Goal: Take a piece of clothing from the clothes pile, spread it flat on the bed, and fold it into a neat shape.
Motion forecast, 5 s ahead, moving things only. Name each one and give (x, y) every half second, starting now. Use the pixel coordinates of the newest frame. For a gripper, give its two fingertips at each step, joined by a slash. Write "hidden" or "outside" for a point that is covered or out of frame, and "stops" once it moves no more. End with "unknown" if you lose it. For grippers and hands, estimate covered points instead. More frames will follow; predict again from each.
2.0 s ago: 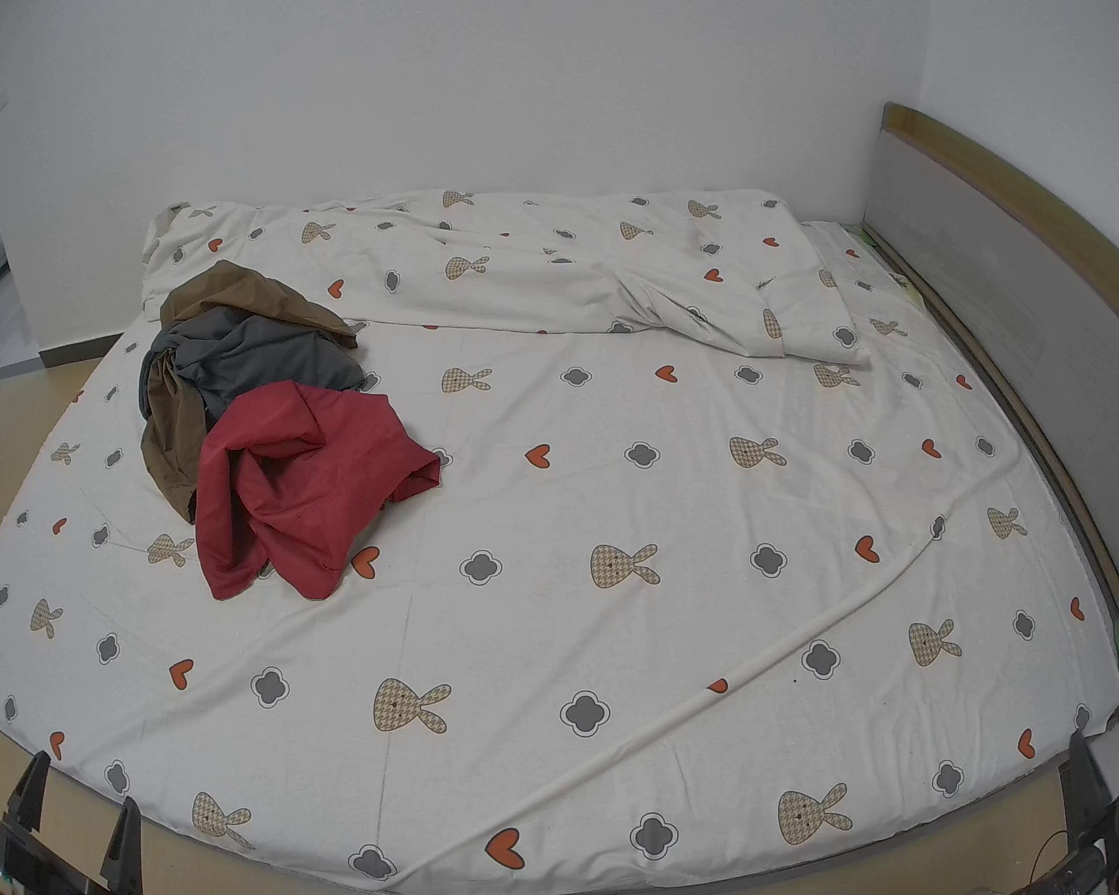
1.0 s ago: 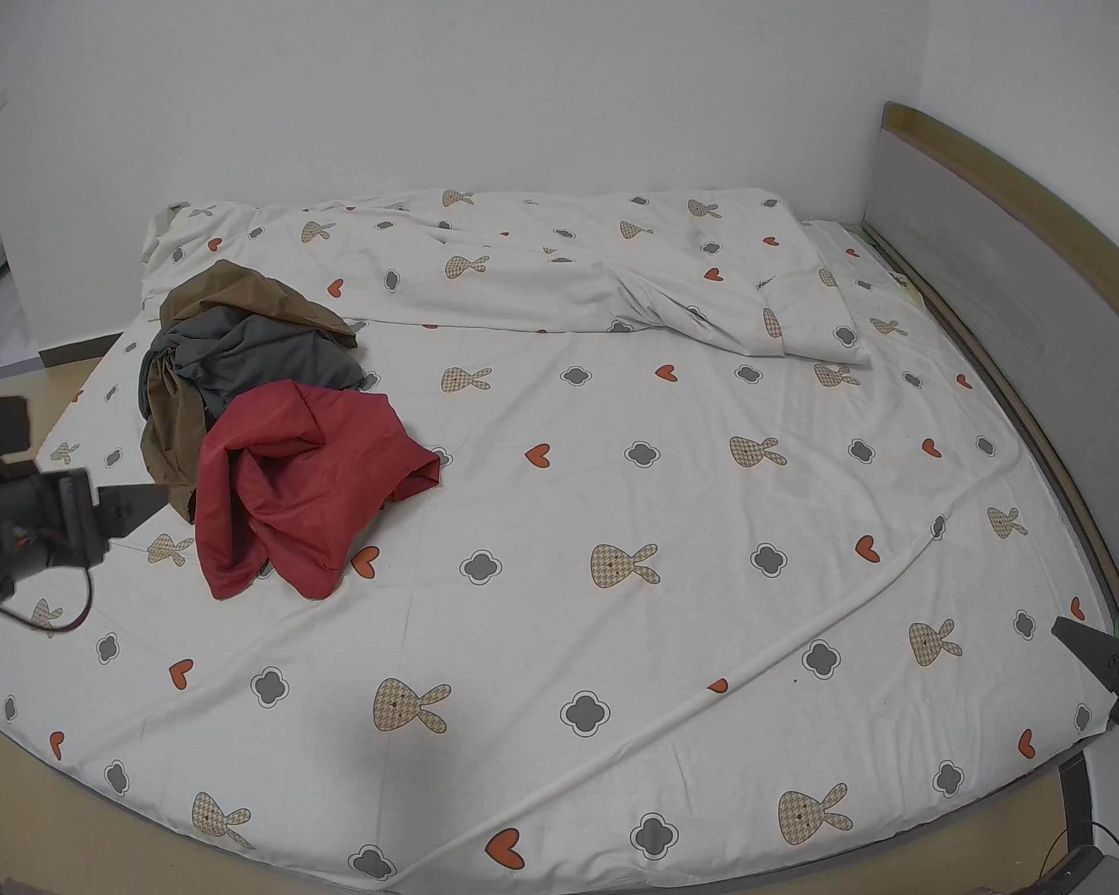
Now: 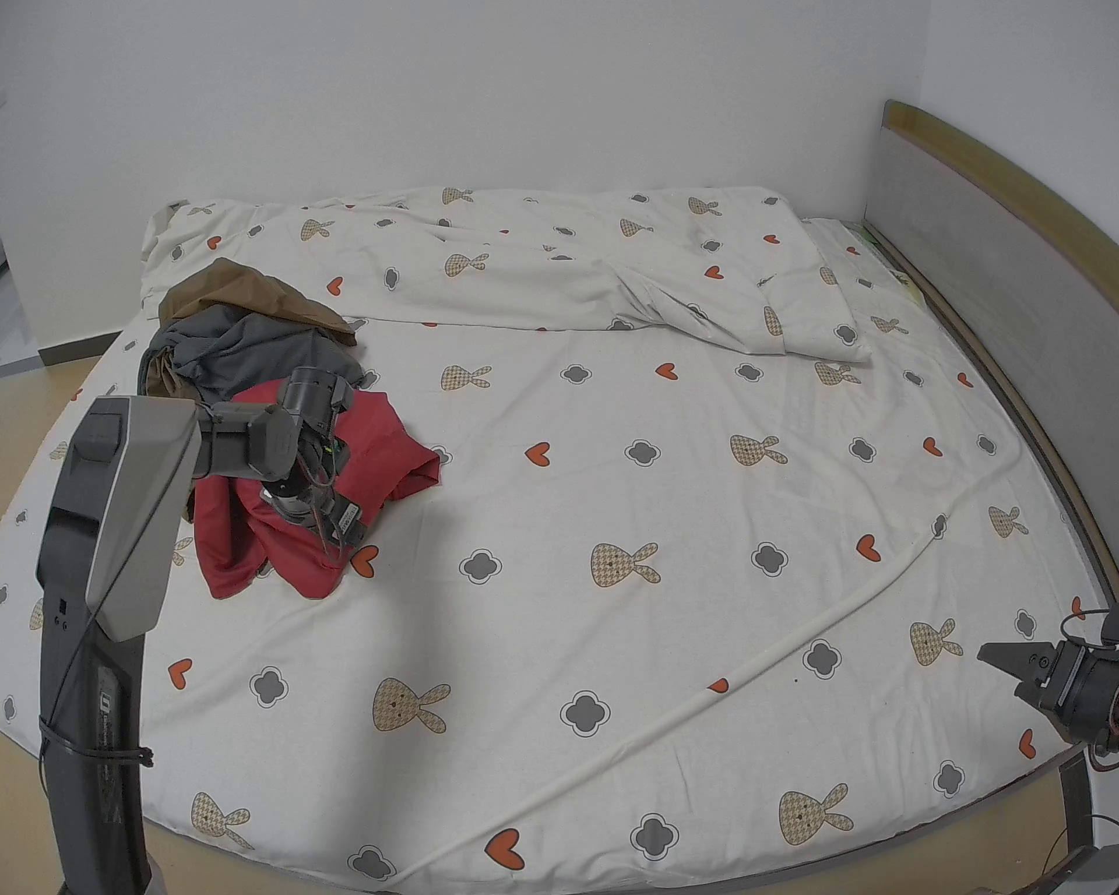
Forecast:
red button-up shirt: (304, 479) (306, 482) (305, 467) (391, 453) (534, 472) (451, 612) (425, 605) (444, 550) (471, 543) (459, 534) (458, 538)
robot's left gripper: (298, 499)/(361, 537) (326, 534)/(342, 545) (326, 473)/(330, 475) (465, 359)/(472, 361) (466, 167)/(475, 165) (423, 393)/(431, 393) (358, 390)/(364, 389) (417, 266)/(424, 263) (481, 270)/(489, 267) (452, 251)/(461, 247) (452, 270)/(460, 266)
robot's right gripper: (985, 649)/(1019, 690) (978, 657)/(1012, 697) (972, 664)/(1006, 702) (949, 697)/(985, 726) (926, 736)/(965, 752) (881, 755)/(926, 754) (678, 706)/(759, 685) (549, 762)/(641, 722) (484, 774)/(575, 735) (542, 727)/(546, 725) (531, 745)/(582, 722)

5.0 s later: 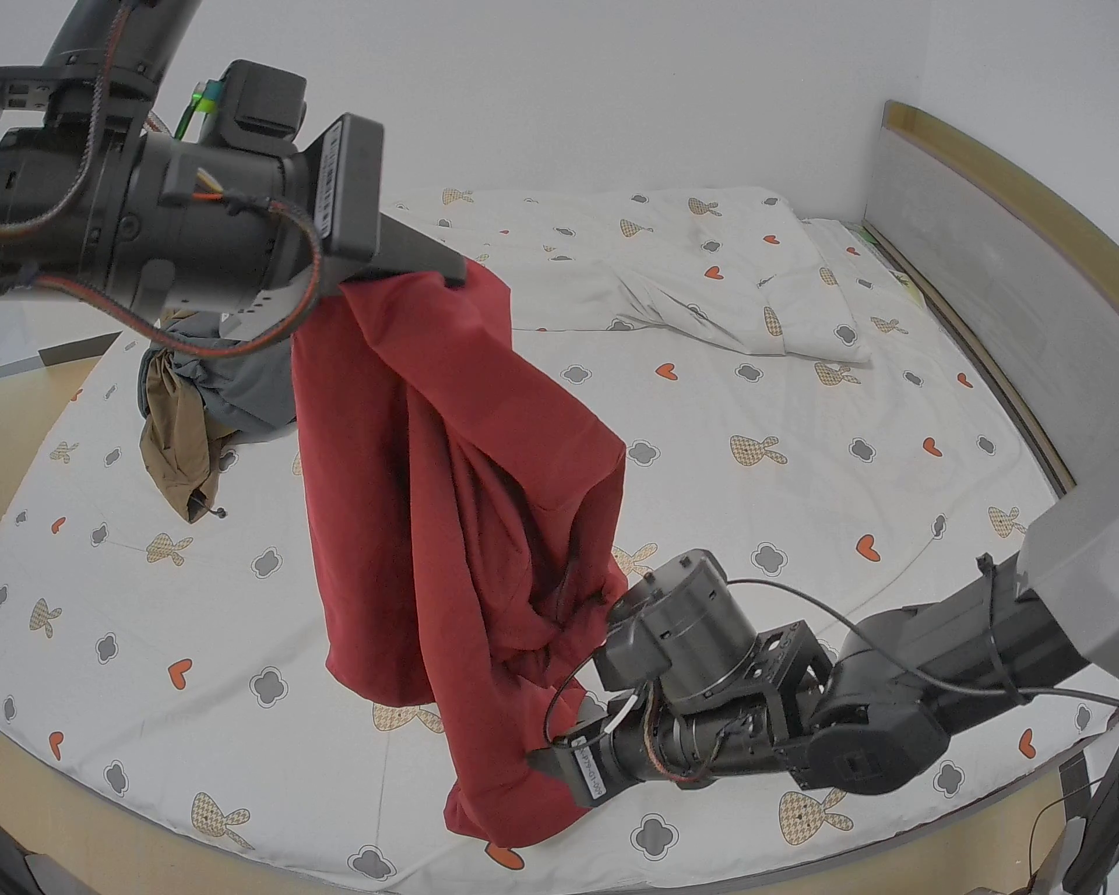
red button-up shirt: (458, 538) (469, 550) (471, 553) (465, 556) (501, 532) (538, 507) (559, 518) (557, 581) (556, 643) stops
robot's left gripper: (452, 270)/(460, 266) (479, 295)/(487, 292) (477, 296)/(485, 293) (434, 315)/(442, 311) (432, 229)/(440, 225) (382, 301)/(388, 299) (349, 450)/(428, 430) (305, 717)/(395, 722) (305, 668)/(388, 683) (357, 515)/(425, 559) (413, 532)/(449, 560)
robot's right gripper: (531, 745)/(582, 722) (471, 797)/(569, 732) (456, 746)/(553, 695) (584, 653)/(590, 651) (733, 473)/(739, 473) (808, 366)/(814, 367) (764, 529)/(837, 524) (756, 693)/(835, 666) (776, 698)/(845, 676) (783, 673)/(850, 660) (785, 670)/(851, 659)

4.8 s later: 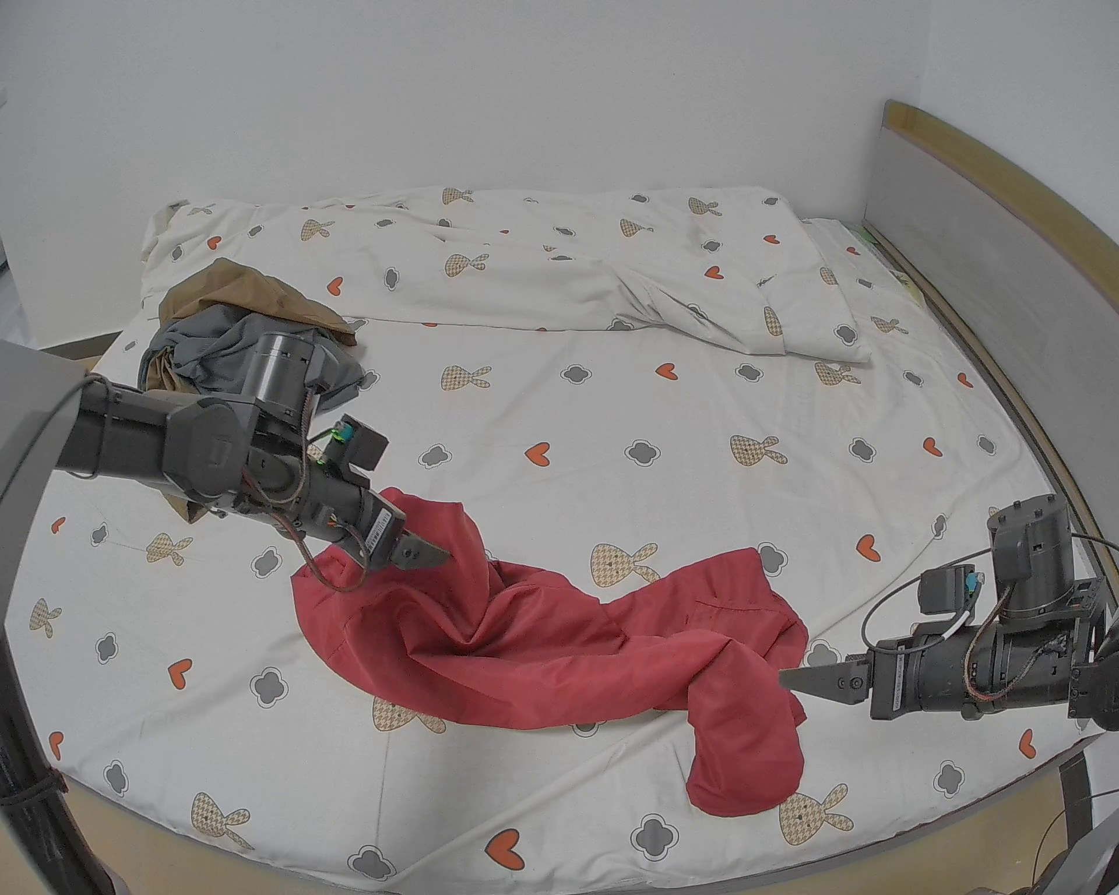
red button-up shirt: (556, 643) (554, 643) (521, 685) (515, 695) (509, 706) (507, 710) (507, 710) (507, 712) (507, 724) (507, 734) (507, 734)
robot's left gripper: (385, 504)/(447, 551) (410, 554)/(413, 556) (301, 705)/(305, 709) (256, 773)/(323, 845) (304, 670)/(370, 722) (401, 628)/(471, 663) (447, 662)/(452, 664) (393, 647)/(399, 649) (301, 780)/(306, 786) (286, 859)/(291, 865) (284, 862)/(289, 869)
robot's right gripper: (785, 671)/(851, 660) (785, 673)/(851, 662) (783, 678)/(849, 665) (782, 686)/(848, 672) (779, 683)/(846, 670) (779, 683)/(845, 670) (781, 684)/(847, 671) (779, 683)/(846, 671) (736, 587)/(803, 597) (710, 547)/(770, 562) (702, 575)/(761, 589)

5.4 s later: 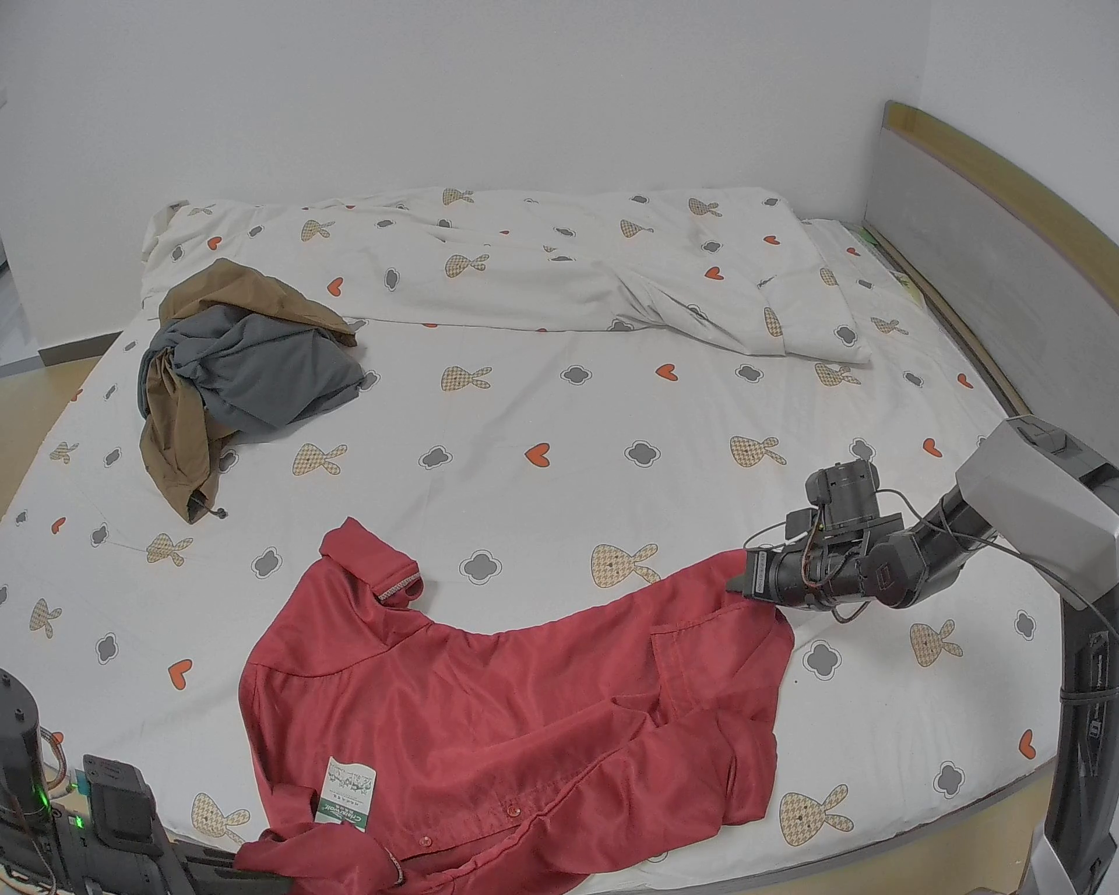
red button-up shirt: (507, 734) (533, 699) (564, 669) (559, 676) (559, 680) (561, 682) (567, 686) stops
robot's left gripper: (285, 865)/(290, 872) (290, 864)/(295, 871) (343, 810)/(348, 816) (396, 845)/(402, 851) (363, 831)/outside (349, 786)/(423, 850) (357, 737)/(432, 779) (338, 632)/(403, 647) (338, 627)/(397, 633) (331, 619)/(386, 625) (362, 637)/(392, 642)
robot's right gripper: (729, 579)/(734, 580) (770, 469)/(773, 470) (814, 389)/(817, 391) (806, 398)/(857, 437) (741, 498)/(801, 530) (684, 583)/(748, 604) (749, 666)/(816, 676) (847, 613)/(910, 626) (703, 627)/(777, 633) (710, 632)/(784, 640) (766, 576)/(834, 595)

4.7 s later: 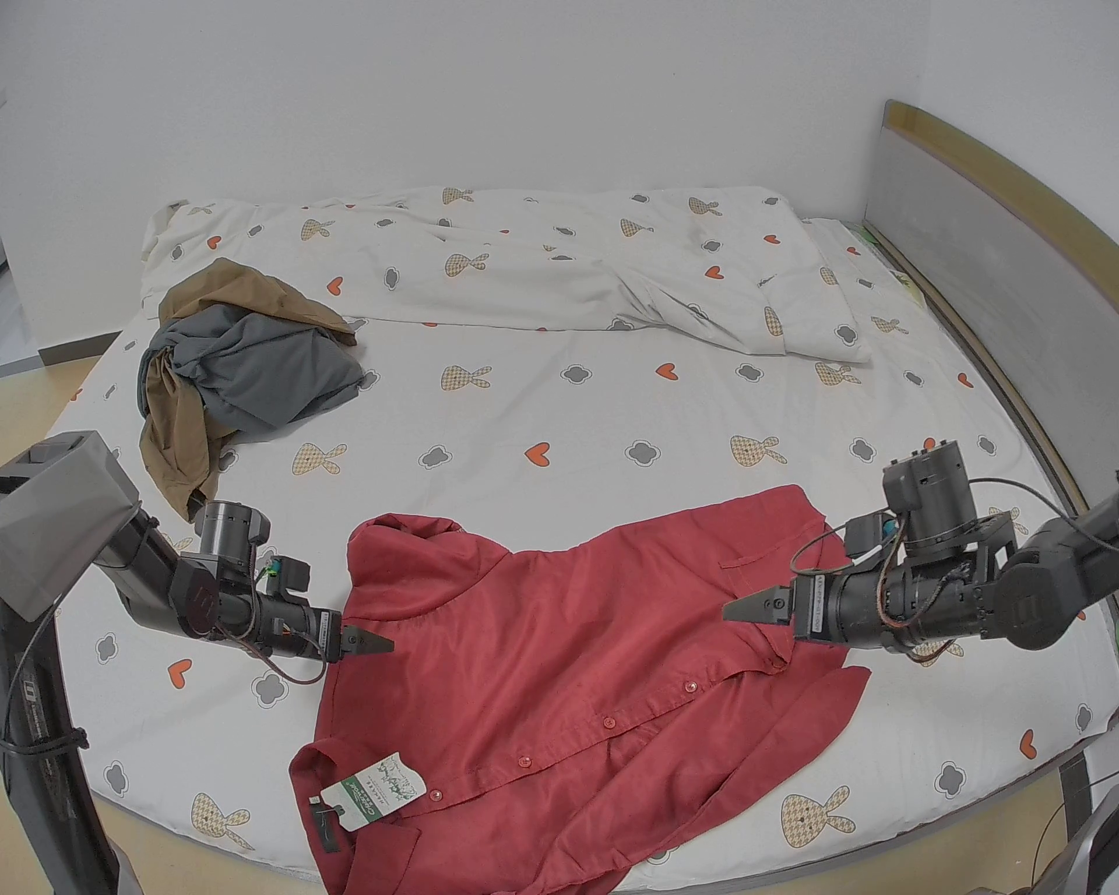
red button-up shirt: (572, 689) (572, 689) (563, 675) (564, 689) (566, 704) (562, 710) (549, 710) stops
robot's left gripper: (339, 633)/(395, 641) (381, 633)/(384, 633) (354, 547)/(357, 547) (336, 512)/(339, 512) (340, 728)/(343, 728) (322, 741)/(325, 740) (254, 679)/(258, 681) (289, 551)/(292, 553) (266, 558)/(269, 559) (261, 626)/(264, 627) (263, 615)/(266, 616)
robot's right gripper: (728, 606)/(801, 620) (782, 570)/(849, 590) (787, 570)/(854, 590) (790, 567)/(856, 589) (793, 564)/(857, 590) (793, 567)/(857, 593) (795, 570)/(859, 597) (794, 576)/(858, 602) (791, 580)/(853, 606) (787, 590)/(850, 615) (787, 593)/(849, 618)

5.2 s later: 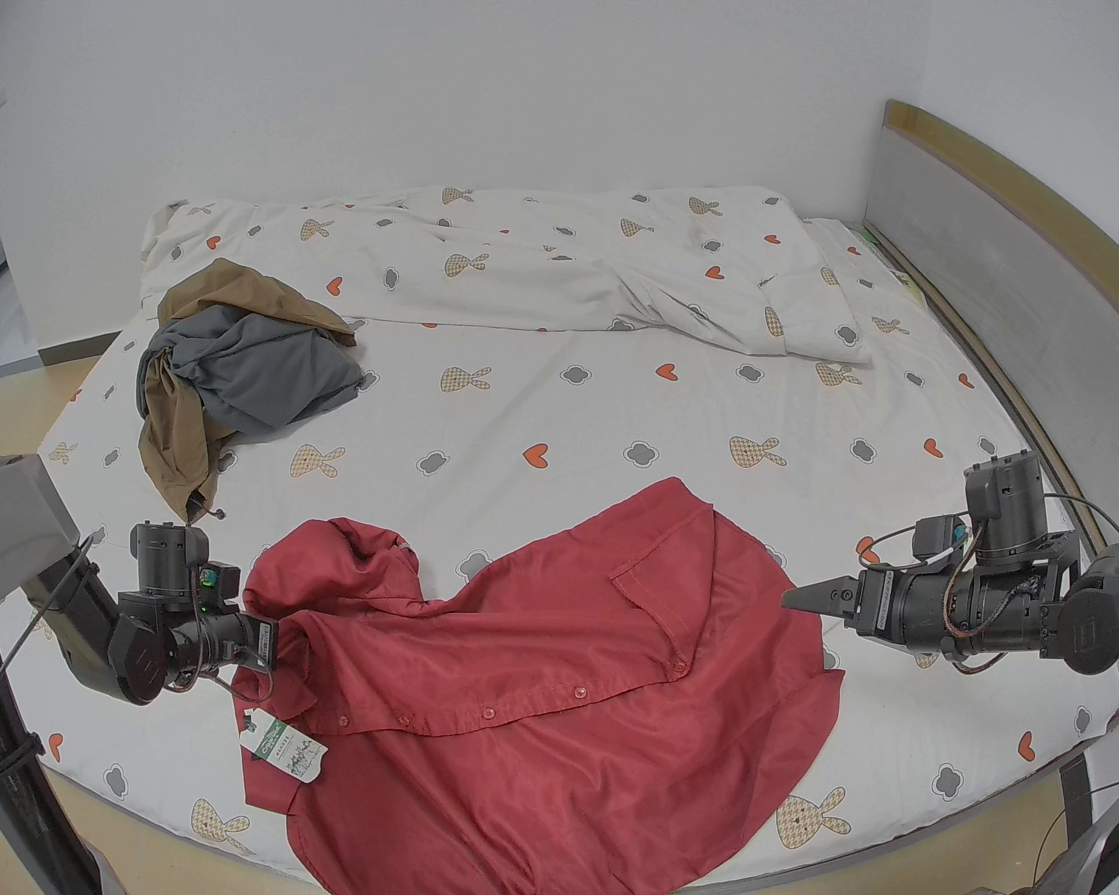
robot's left gripper: (267, 619)/(270, 620) (267, 634)/(271, 635) (276, 632)/(280, 632) (278, 634)/(281, 635) (277, 634)/(281, 635) (277, 634)/(281, 635) (278, 635)/(281, 636) (272, 615)/(275, 615) (208, 572)/(281, 573) (200, 542)/(268, 531) (214, 564)/(280, 552)
robot's right gripper: (787, 594)/(849, 619) (790, 605)/(852, 628) (797, 606)/(859, 630) (797, 607)/(859, 632) (798, 607)/(860, 631) (798, 605)/(860, 629) (796, 607)/(858, 630) (768, 562)/(831, 586) (705, 500)/(766, 528) (721, 505)/(777, 529) (686, 509)/(738, 532)

